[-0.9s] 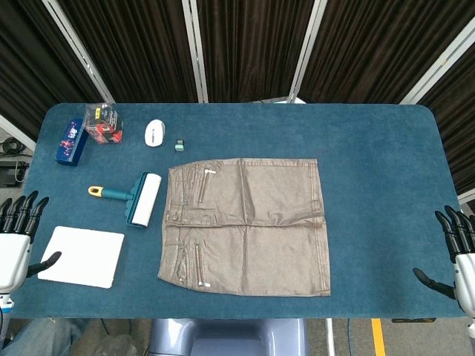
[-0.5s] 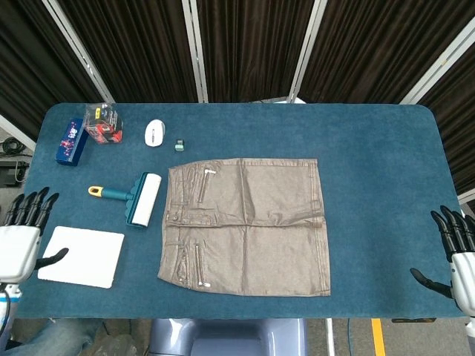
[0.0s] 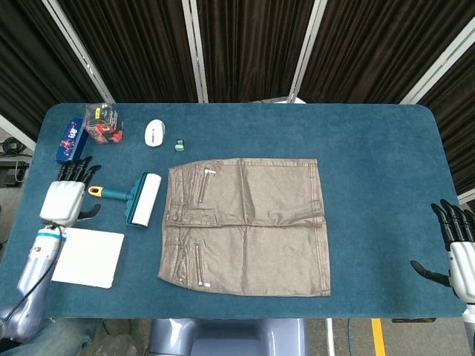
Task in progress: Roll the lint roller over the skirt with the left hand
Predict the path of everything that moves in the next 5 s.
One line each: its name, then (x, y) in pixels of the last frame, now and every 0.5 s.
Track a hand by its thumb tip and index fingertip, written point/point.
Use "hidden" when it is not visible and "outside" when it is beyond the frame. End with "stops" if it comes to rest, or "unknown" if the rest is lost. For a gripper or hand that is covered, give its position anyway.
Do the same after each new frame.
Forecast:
teal and white lint roller: (134, 198) (134, 198) (134, 198) (134, 197) (133, 197) (134, 197) (143, 193) (158, 192) (179, 199) (204, 210) (237, 227)
left robot hand: (99, 205)/(100, 166) (110, 202)/(114, 177) (125, 202)/(130, 182) (127, 200)/(132, 186) (125, 201)/(130, 187) (124, 202)/(129, 189) (131, 197)/(135, 185) (145, 196)/(152, 181) (168, 201)/(177, 186) (199, 212)/(207, 197) (235, 228)/(243, 215)
right robot hand: (411, 262)/(432, 204) (413, 259)/(433, 202) (412, 258)/(431, 201) (413, 257)/(432, 200) (412, 257)/(430, 201) (411, 258)/(429, 202) (412, 258)/(431, 201) (415, 257)/(436, 201) (420, 256)/(443, 200) (425, 255)/(451, 199) (432, 254)/(460, 198)

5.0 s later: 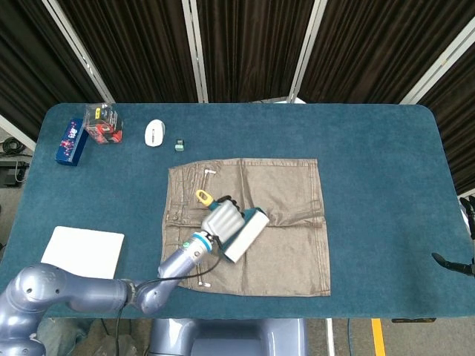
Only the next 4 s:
teal and white lint roller: (237, 227) (244, 234) (206, 209) (186, 200) (212, 217) (239, 235) (224, 223) (185, 201) (159, 194)
left robot hand: (235, 228)/(243, 215) (241, 231)/(250, 221) (203, 206)/(210, 195) (182, 197)/(190, 186) (209, 214)/(217, 203) (236, 230)/(245, 219) (221, 218)/(230, 207) (181, 197)/(189, 185) (154, 190)/(162, 178)

